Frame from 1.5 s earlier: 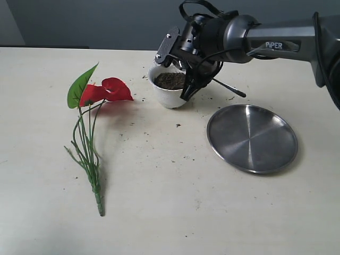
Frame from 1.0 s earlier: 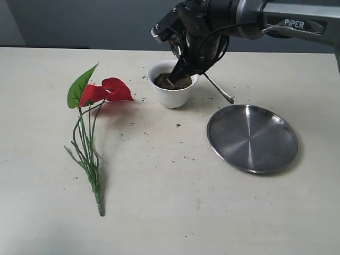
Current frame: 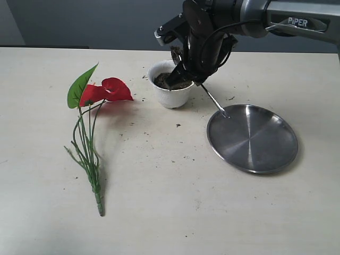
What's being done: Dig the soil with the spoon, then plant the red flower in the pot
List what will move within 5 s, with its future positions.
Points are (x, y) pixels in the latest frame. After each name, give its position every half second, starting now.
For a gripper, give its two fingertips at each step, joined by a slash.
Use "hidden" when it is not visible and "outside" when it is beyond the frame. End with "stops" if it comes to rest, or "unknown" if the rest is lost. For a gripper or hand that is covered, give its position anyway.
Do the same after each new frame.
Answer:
metal spoon: (199, 80) (204, 68) (209, 56) (205, 51) (193, 52) (193, 40) (189, 66) (202, 73) (235, 68) (249, 71) (262, 87)
right gripper: (166, 85)/(168, 88) (182, 84)/(185, 86) (198, 84)/(202, 84) (199, 73)/(204, 73) (191, 57)/(195, 56) (192, 41)/(197, 41) (186, 71)/(191, 70) (201, 77)/(206, 76) (232, 71)/(237, 70) (246, 72)/(251, 71) (259, 88)/(264, 87)

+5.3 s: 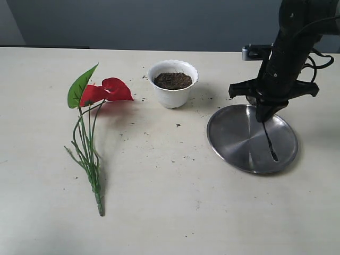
metal spoon: (264, 124) (258, 129) (253, 138) (250, 137) (250, 137) (249, 135) stops
right gripper: (260, 122)/(265, 121) (254, 126)/(260, 125) (251, 136)/(256, 135) (248, 137)/(253, 136) (248, 138)/(252, 138) (246, 136)/(251, 136) (245, 136)/(252, 136) (249, 108)/(255, 107) (262, 56)/(266, 55) outside outside

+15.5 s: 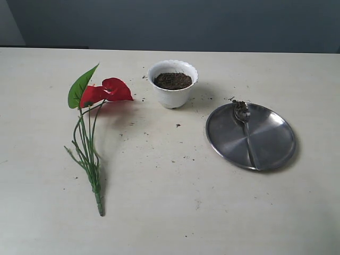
left gripper: outside outside outside (25, 36)/(24, 31) (27, 56)/(26, 51) (28, 82)/(29, 77) (35, 94)/(35, 89) (47, 99)/(47, 94) (42, 97)/(42, 93) (37, 84)/(37, 79) (32, 65)/(32, 60)

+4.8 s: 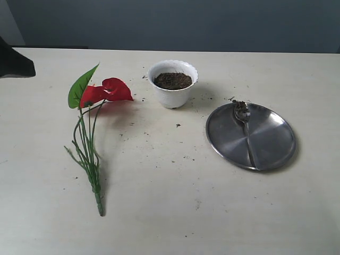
red flower with green stems: (93, 130) (93, 130) (93, 130) (93, 130) (93, 130) (93, 130) (94, 131) (99, 140) (99, 141) stops
left gripper: (35, 72)/(34, 67) (29, 55)/(30, 51) (3, 95)/(66, 81) (40, 133)/(98, 125) (47, 146)/(103, 140) (53, 154)/(106, 145) (57, 159)/(107, 143) (67, 166)/(114, 149) (71, 167)/(116, 147) (67, 170)/(113, 150) (66, 173)/(112, 154)

